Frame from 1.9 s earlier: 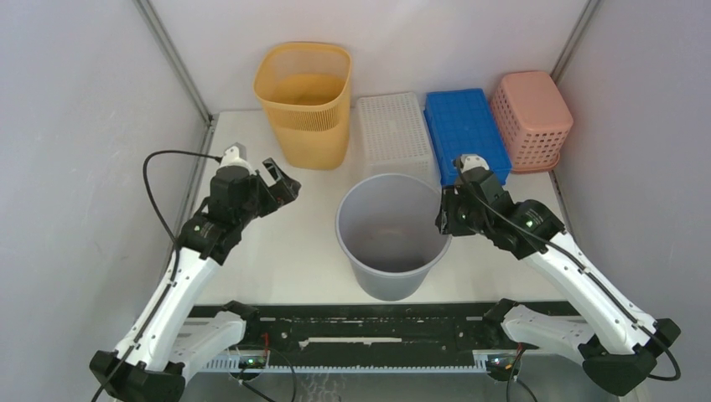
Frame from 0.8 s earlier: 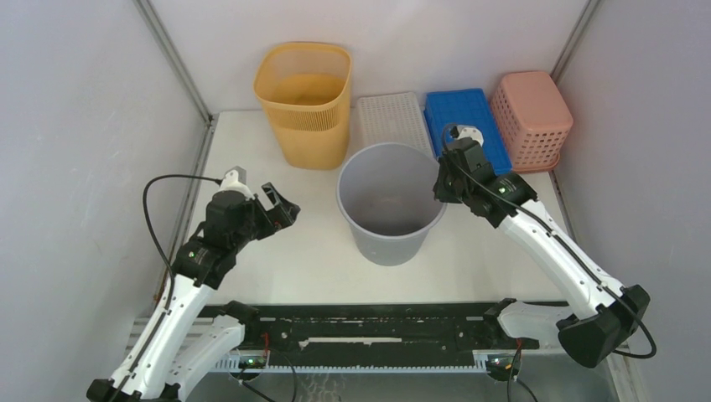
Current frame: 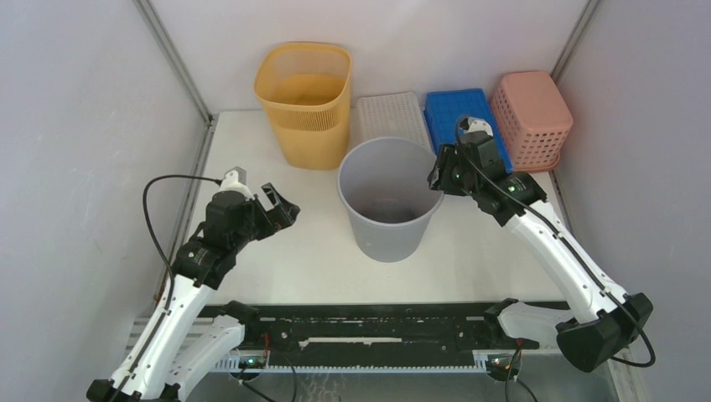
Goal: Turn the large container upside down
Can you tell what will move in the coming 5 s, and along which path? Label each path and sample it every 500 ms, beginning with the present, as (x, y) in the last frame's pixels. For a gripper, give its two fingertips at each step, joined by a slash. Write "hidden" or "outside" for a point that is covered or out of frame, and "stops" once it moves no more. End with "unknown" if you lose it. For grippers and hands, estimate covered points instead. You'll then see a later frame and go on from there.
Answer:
robot's left gripper: (270, 220)/(297, 208) (270, 220)/(297, 208) (272, 221)/(299, 211) (270, 228)/(297, 221) (267, 234)/(294, 231) (263, 245)/(288, 246) (264, 246)/(290, 243) (267, 233)/(294, 226) (272, 213)/(299, 203) (253, 209)/(284, 198) (253, 215)/(284, 206)
robot's right gripper: (432, 177)/(448, 179) (434, 176)/(455, 179) (444, 180)/(477, 185) (457, 213)/(486, 215) (446, 236)/(465, 233) (461, 243)/(475, 238) (456, 253)/(469, 248) (444, 263)/(459, 258) (422, 228)/(441, 226) (369, 171)/(394, 171) (334, 171)/(365, 169)

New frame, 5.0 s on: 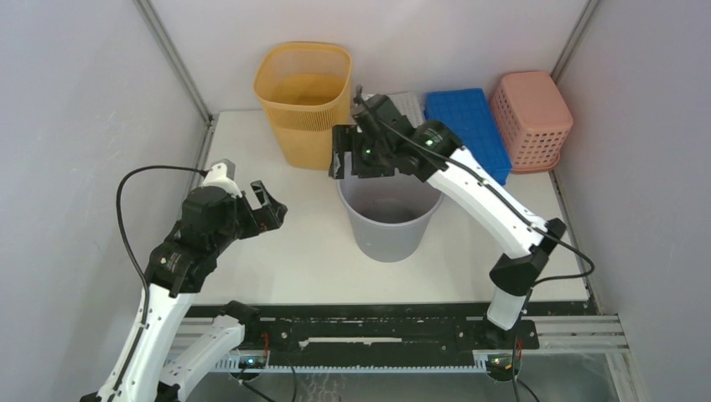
grey plastic bucket: (391, 197) (391, 197) (391, 197) (383, 197) (374, 198) (365, 198) (352, 203) (342, 210) (344, 213) stops
robot's right gripper: (333, 172)/(364, 171) (333, 192)/(358, 191) (339, 190)/(351, 190) (351, 185)/(351, 185) (344, 182)/(344, 182) (354, 173)/(354, 173) (359, 173)/(359, 173) (368, 180)/(368, 180) (369, 184)/(369, 186) (370, 183)/(374, 191) (378, 190)/(385, 199)

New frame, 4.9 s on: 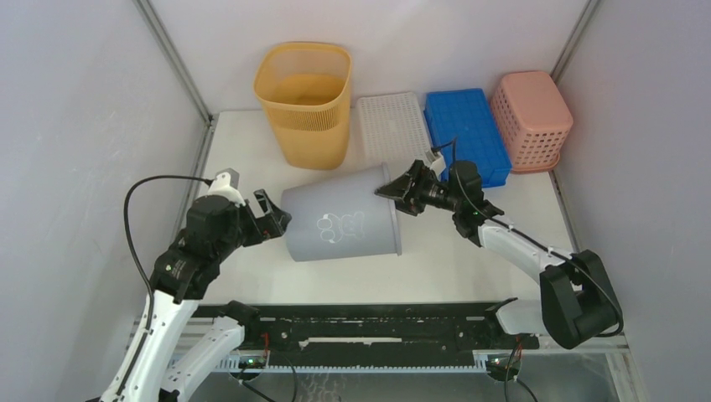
grey plastic bucket: (344, 214) (345, 219) (345, 217) (345, 215) (344, 211) (343, 207) (342, 203) (341, 202) (337, 204) (315, 206) (282, 205)
robot's left gripper: (259, 224)/(289, 215) (263, 226)/(292, 217) (265, 224)/(294, 215) (270, 225)/(297, 216) (273, 223)/(299, 213) (280, 212)/(306, 202) (286, 214)/(312, 206) (277, 213)/(304, 204) (266, 212)/(291, 199) (250, 188)/(275, 175) (248, 185)/(272, 174)
robot's right gripper: (377, 190)/(384, 199) (383, 192)/(390, 201) (386, 195)/(393, 204) (403, 196)/(412, 204) (409, 201)/(419, 209) (414, 205)/(424, 213) (400, 174)/(411, 182) (371, 176)/(381, 182) (357, 188)/(357, 189) (334, 184)/(334, 185) (304, 177)/(303, 177)

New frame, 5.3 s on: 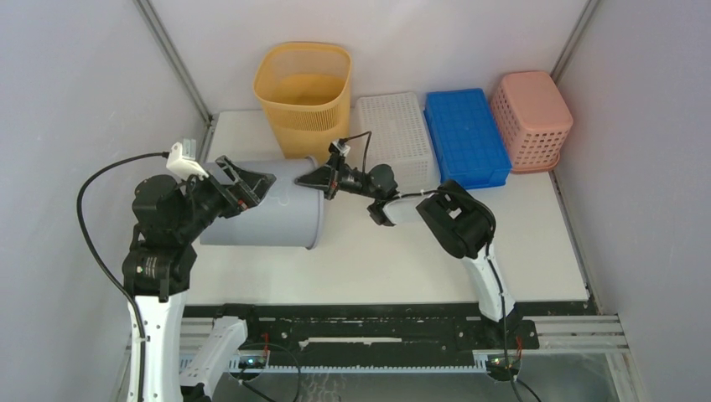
grey plastic bucket: (263, 204) (256, 205) (265, 203) (275, 193) (285, 193) (292, 198) (299, 202) (297, 202) (282, 194) (268, 186) (256, 179)
robot's left gripper: (249, 186)/(273, 175) (249, 186)/(273, 175) (242, 189)/(268, 176) (234, 182)/(262, 168) (240, 183)/(267, 169) (245, 188)/(271, 174) (246, 189)/(272, 176) (248, 191)/(273, 178) (247, 194)/(273, 181) (245, 197)/(272, 184) (246, 205)/(272, 191)
robot's right gripper: (295, 180)/(295, 181) (289, 184)/(289, 184) (305, 188)/(303, 195) (324, 200)/(323, 208) (335, 216)/(335, 224) (341, 224)/(345, 232) (349, 227)/(355, 234) (357, 235)/(366, 236) (357, 237)/(366, 239) (323, 220)/(332, 223) (279, 198)/(287, 201)

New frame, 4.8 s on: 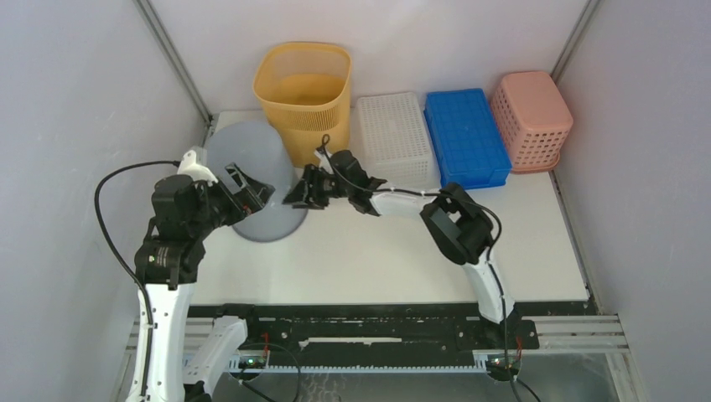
grey plastic bucket: (258, 181) (251, 175) (247, 171) (233, 168) (220, 157) (221, 134) (222, 127) (222, 127) (223, 123) stops
robot's left gripper: (245, 201)/(271, 187) (258, 222)/(282, 207) (272, 215)/(297, 199) (256, 198)/(278, 177) (242, 183)/(261, 160) (249, 152)/(269, 133) (258, 160)/(278, 142) (221, 187)/(239, 164) (220, 179)/(236, 155) (225, 162)/(242, 138) (240, 131)/(256, 105)
robot's right gripper: (284, 202)/(293, 205) (319, 199)/(327, 202) (341, 206)/(349, 209) (353, 213)/(361, 216) (363, 218)/(371, 221) (374, 225)/(382, 228) (379, 232)/(387, 235) (376, 234)/(383, 237) (379, 235)/(387, 237) (379, 242)/(387, 244) (375, 248)/(383, 250)

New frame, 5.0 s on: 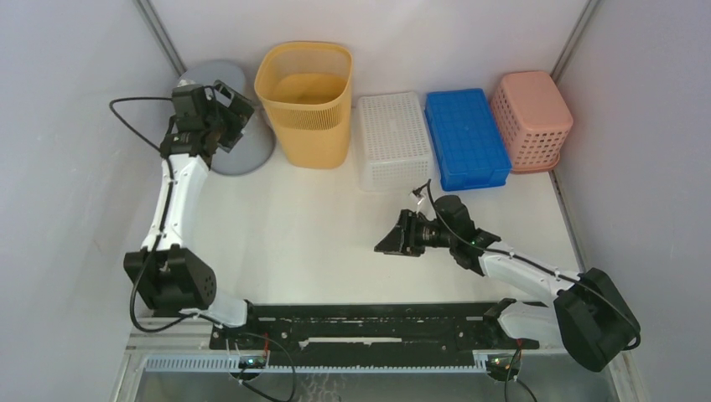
yellow plastic basket: (307, 104) (307, 104) (306, 104) (305, 105) (306, 110) (308, 126) (313, 145) (326, 174) (339, 197) (346, 201) (349, 200)
robot's left gripper: (243, 132)/(259, 106) (260, 121)/(275, 94) (259, 126)/(273, 100) (261, 117)/(268, 105) (256, 122)/(256, 122) (256, 130)/(256, 130) (256, 147)/(256, 147) (264, 171)/(264, 171) (279, 180)/(282, 178) (283, 169)/(293, 163) (288, 163)/(299, 157)
robot's right gripper: (375, 248)/(383, 250) (378, 252)/(386, 254) (377, 251)/(385, 252) (377, 251)/(385, 253) (376, 250)/(384, 252) (382, 245)/(390, 247) (393, 237)/(402, 238) (406, 233)/(416, 233) (414, 230)/(425, 229) (417, 221)/(431, 220) (417, 173)/(432, 172)

